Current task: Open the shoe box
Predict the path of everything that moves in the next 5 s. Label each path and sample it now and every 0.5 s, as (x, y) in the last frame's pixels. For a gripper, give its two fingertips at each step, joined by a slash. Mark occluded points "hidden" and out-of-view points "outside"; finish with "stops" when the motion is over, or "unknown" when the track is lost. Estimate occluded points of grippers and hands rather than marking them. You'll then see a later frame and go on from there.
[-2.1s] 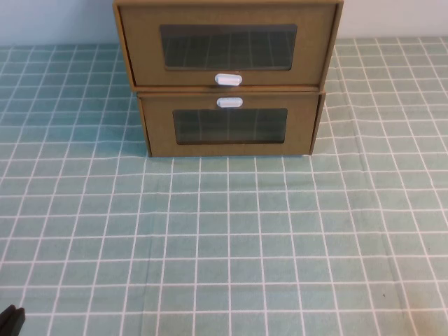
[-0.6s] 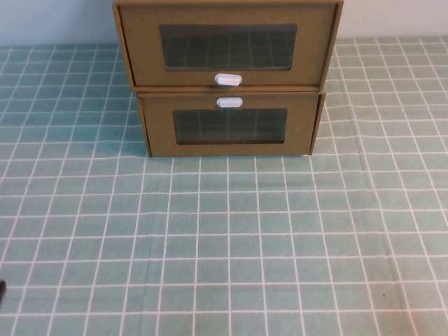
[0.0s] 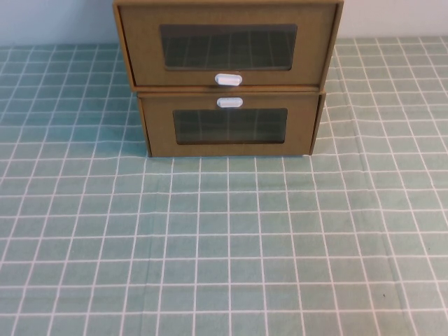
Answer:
brown cardboard shoe box drawer: (228, 46) (228, 46) (228, 46) (228, 46) (229, 50) (230, 53) stops
right gripper: outside outside outside outside (433, 94)/(423, 119) (368, 86)/(360, 114) (261, 72)/(255, 105) (231, 71)/(228, 103) (229, 82)/(227, 102) (232, 85)/(231, 95) (233, 85)/(232, 93)

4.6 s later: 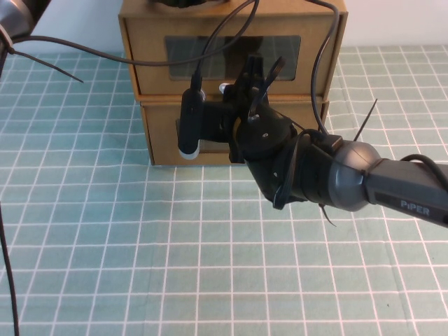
brown cardboard shoe box drawer: (232, 55) (232, 55) (231, 56) (229, 60) (226, 73) (226, 85) (222, 94) (221, 97) (223, 96) stops
right gripper: (234, 85)/(232, 93) (233, 85)/(232, 93) (232, 86)/(231, 95) (227, 94)/(226, 102) (226, 120)/(224, 128) (225, 140)/(224, 147) (221, 153)/(220, 160) (222, 149)/(219, 164) (227, 133)/(222, 160) (231, 120)/(225, 158) outside

